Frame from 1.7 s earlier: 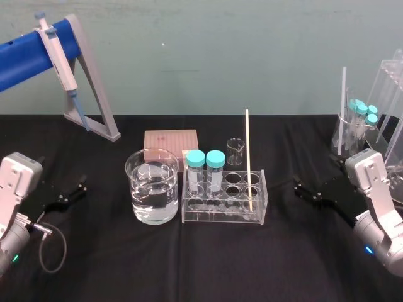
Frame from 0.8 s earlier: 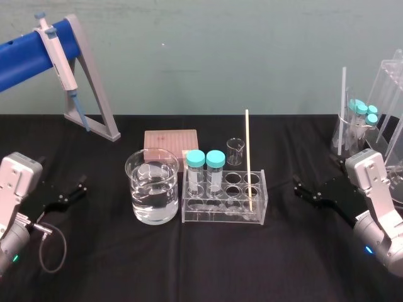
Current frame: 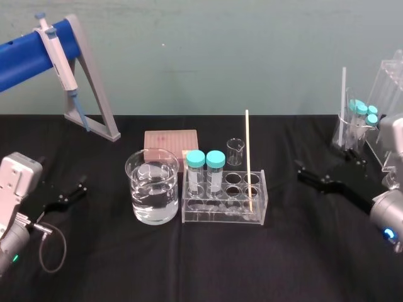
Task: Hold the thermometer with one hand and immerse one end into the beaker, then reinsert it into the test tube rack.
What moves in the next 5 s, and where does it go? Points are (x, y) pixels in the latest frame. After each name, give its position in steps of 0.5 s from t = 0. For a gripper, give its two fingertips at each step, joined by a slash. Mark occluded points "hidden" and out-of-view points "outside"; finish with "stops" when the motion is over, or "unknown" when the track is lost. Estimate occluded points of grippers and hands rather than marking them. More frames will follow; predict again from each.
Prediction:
thin wooden stick (thermometer): (249, 160) (249, 160) (249, 160) (249, 160) (249, 160) (249, 160) (248, 160) (247, 159) (250, 155) (253, 151) (256, 131)
robot's right gripper: (295, 160)/(329, 146) (286, 138)/(308, 140) (260, 137)/(280, 139) (243, 139)/(265, 140) (230, 139)/(252, 139) (226, 137)/(248, 136) (230, 137)/(242, 137) (236, 139)/(238, 139) (238, 136)/(240, 136) (244, 133)/(246, 133) (252, 114)/(254, 113)

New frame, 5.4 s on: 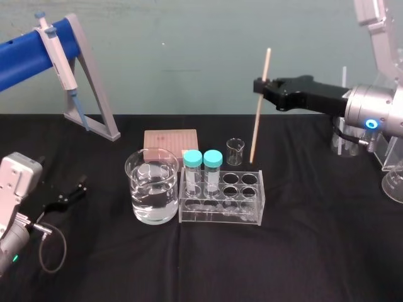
thin wooden stick (thermometer): (260, 106) (220, 84) (174, 90) (155, 119) (151, 145) (152, 149) stops
robot's right gripper: (253, 84)/(255, 83) (211, 54)/(213, 52) (160, 71)/(162, 69) (140, 101)/(142, 99) (138, 125)/(140, 123) (140, 128)/(142, 126) stops

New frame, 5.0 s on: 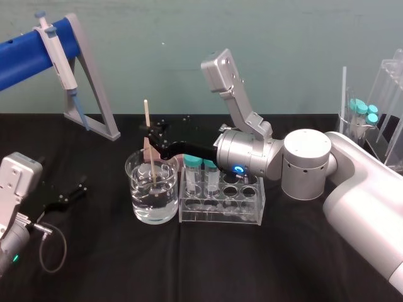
thin wooden stick (thermometer): (152, 149) (152, 149) (152, 149) (152, 149) (152, 149) (152, 149) (152, 149) (152, 149) (154, 135) (181, 72) (218, 86)
robot's right gripper: (139, 128)/(141, 126) (139, 128)/(141, 126) (139, 128)/(141, 126) (139, 128)/(141, 126) (139, 128)/(141, 126) (139, 128)/(141, 126) (139, 128)/(141, 126) (139, 128)/(141, 126) (144, 114)/(146, 112) (174, 48)/(176, 46) (270, 32)/(273, 31)

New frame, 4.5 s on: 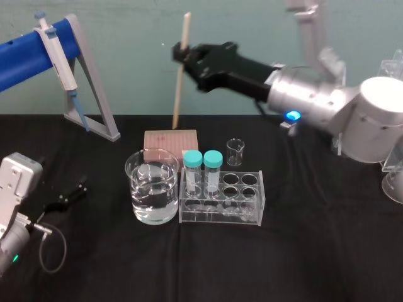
thin wooden stick (thermometer): (181, 72) (218, 86) (255, 100) (266, 109) (261, 118) (256, 127) (254, 135) (254, 144) (254, 153) (251, 158) (245, 161)
robot's right gripper: (174, 48)/(176, 46) (270, 32)/(273, 31) (268, 76)/(272, 75) (256, 89)/(259, 88) (254, 96)/(256, 95) (248, 109)/(250, 108) (245, 113)/(248, 112) (246, 126)/(248, 125) (247, 137)/(250, 136) (244, 140)/(251, 137) (238, 142)/(259, 132)

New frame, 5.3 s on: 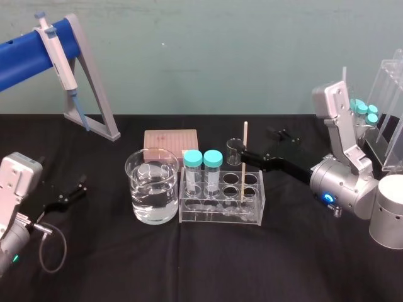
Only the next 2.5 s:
thin wooden stick (thermometer): (244, 162) (245, 163) (250, 160) (253, 160) stops
robot's right gripper: (236, 144)/(264, 131) (238, 146)/(267, 131) (241, 155)/(270, 141) (250, 146)/(281, 133) (299, 135)/(336, 128) (284, 165)/(319, 160)

